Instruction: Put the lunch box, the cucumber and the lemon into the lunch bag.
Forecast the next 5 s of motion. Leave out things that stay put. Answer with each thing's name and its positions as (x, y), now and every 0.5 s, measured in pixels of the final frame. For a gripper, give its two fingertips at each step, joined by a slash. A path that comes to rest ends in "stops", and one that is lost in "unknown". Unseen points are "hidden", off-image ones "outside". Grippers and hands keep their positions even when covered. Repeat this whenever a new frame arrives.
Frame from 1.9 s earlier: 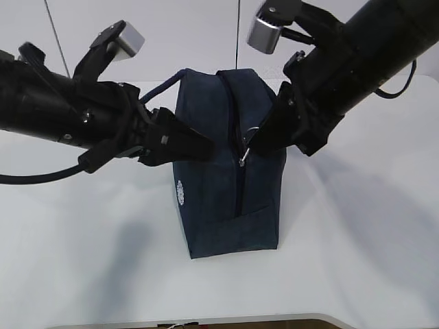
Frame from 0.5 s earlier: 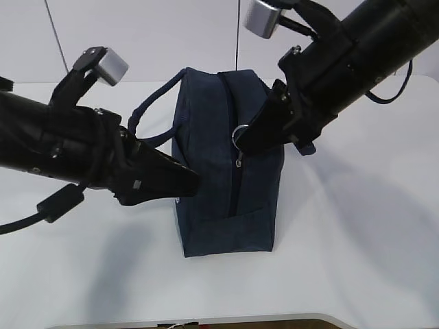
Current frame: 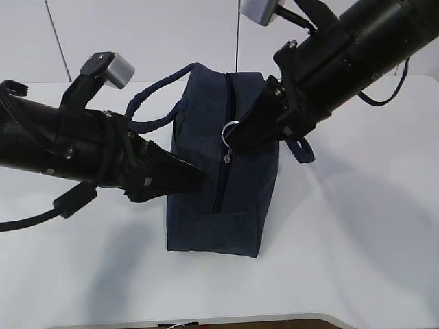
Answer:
navy lunch bag: (224, 160) (222, 163) (222, 164) (223, 163) (223, 162) (222, 164) (222, 165) (220, 166) (217, 165) (206, 154) (191, 145)
robot's left gripper: (199, 171)/(216, 185) (206, 177)/(207, 178) (207, 178)/(207, 178) (207, 178)/(207, 178) (207, 178)/(207, 178) (206, 181)/(206, 182) (206, 184)/(206, 184) (201, 195)/(201, 195) (196, 201)/(196, 201) (181, 172)/(181, 172) (139, 128)/(140, 128)
robot's right gripper: (250, 122)/(250, 122) (250, 126)/(250, 126) (253, 126)/(253, 126) (252, 115)/(253, 115) (253, 95)/(254, 95) (258, 66)/(258, 66) (269, 37)/(269, 37) (263, 30)/(263, 30) (265, 35)/(266, 35) (279, 45)/(279, 45) (293, 71)/(294, 71)

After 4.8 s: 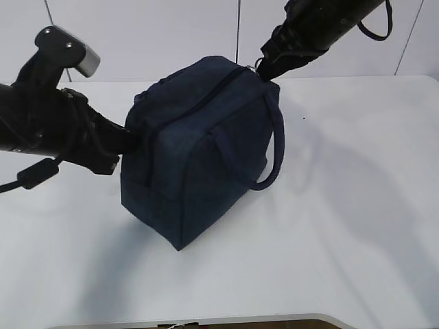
navy lunch bag: (198, 147) (175, 141) (166, 141) (164, 143) stops
robot's left gripper: (153, 142)/(153, 142) (116, 108)/(116, 108) (105, 101)/(105, 101) (84, 72)/(114, 89) (115, 72)/(135, 109) (189, 94)/(197, 135) (212, 113)/(217, 153) (208, 111)/(211, 133) (208, 119)/(209, 137) (206, 125)/(206, 125) (205, 125)/(205, 126)
robot's right gripper: (291, 62)/(291, 62) (292, 89)/(293, 89) (275, 82)/(275, 81) (275, 82)/(275, 82) (274, 82)/(274, 82) stops

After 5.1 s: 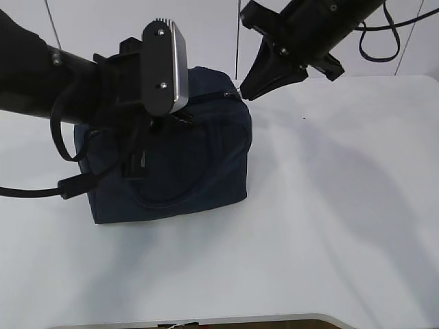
robot's left gripper: (205, 125)/(205, 126) (205, 124)/(205, 125) (205, 124)/(205, 125) (205, 122)/(205, 122) (204, 119)/(204, 119) (190, 108)/(190, 108) stops
robot's right gripper: (271, 79)/(272, 79) (265, 67)/(265, 67) (262, 59)/(262, 59) (287, 70)/(287, 70) (285, 86)/(286, 87) (299, 83)/(299, 84) (299, 99)/(299, 100) (293, 122)/(294, 122) (289, 136)/(289, 136) (274, 120)/(276, 123) (268, 109)/(280, 125)

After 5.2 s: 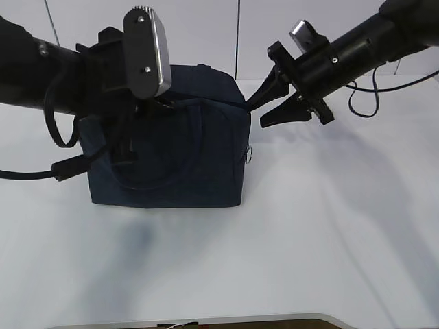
robot's left gripper: (188, 109)/(188, 109) (191, 119)/(191, 119) (191, 122)/(191, 122) (191, 122)/(191, 123) (191, 119)/(191, 124) (188, 106)/(187, 141) (135, 130)/(120, 167) (36, 84)/(31, 124) outside outside outside
robot's right gripper: (273, 98)/(286, 113) (309, 59)/(326, 67) (278, 77)/(289, 68) (282, 88)/(284, 71) (276, 86)/(274, 66) (281, 67)/(279, 46) (290, 38)/(289, 15) outside outside outside outside

